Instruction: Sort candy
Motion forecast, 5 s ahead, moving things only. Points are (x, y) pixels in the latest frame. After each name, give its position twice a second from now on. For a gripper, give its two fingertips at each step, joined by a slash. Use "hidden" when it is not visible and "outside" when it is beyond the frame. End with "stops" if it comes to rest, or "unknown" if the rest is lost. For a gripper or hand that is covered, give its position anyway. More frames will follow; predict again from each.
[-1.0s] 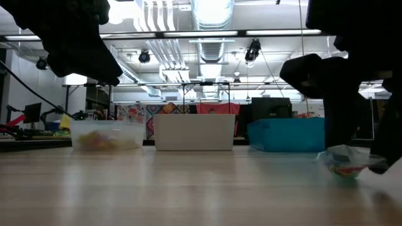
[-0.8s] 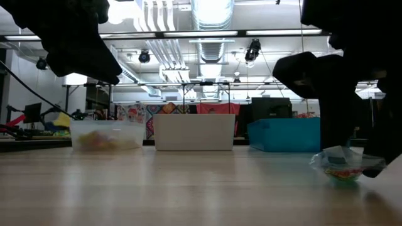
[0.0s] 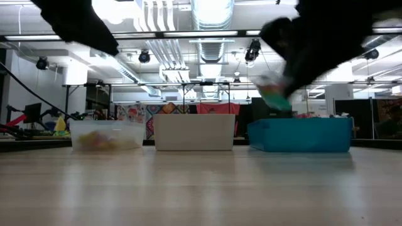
colorful candy in clear wrapper: (273, 92) (263, 80) (280, 106) hidden hidden hidden hidden hidden hidden hidden hidden
robot's left gripper: (118, 56)/(118, 50) (100, 39)/(99, 37) (98, 39)/(95, 33) (94, 25)/(89, 16) (85, 22)/(78, 13) (93, 25)/(89, 19) (98, 38)/(96, 36) (99, 53)/(97, 51) (102, 72)/(100, 69) (102, 81)/(101, 78) (102, 82)/(101, 80)
robot's right gripper: (291, 102)/(291, 102) (270, 78)/(270, 78) (287, 101)/(287, 101) (280, 110)/(283, 108) (262, 65)/(262, 66) (290, 43)/(288, 45) (309, 42)/(307, 45) (321, 56)/(318, 57) (321, 62)/(319, 65) stops

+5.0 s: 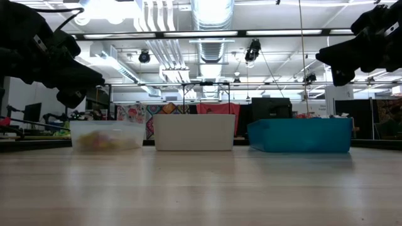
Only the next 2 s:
robot's right gripper: (320, 62)/(318, 64) (325, 48)/(322, 51) (320, 53)/(317, 56) stops

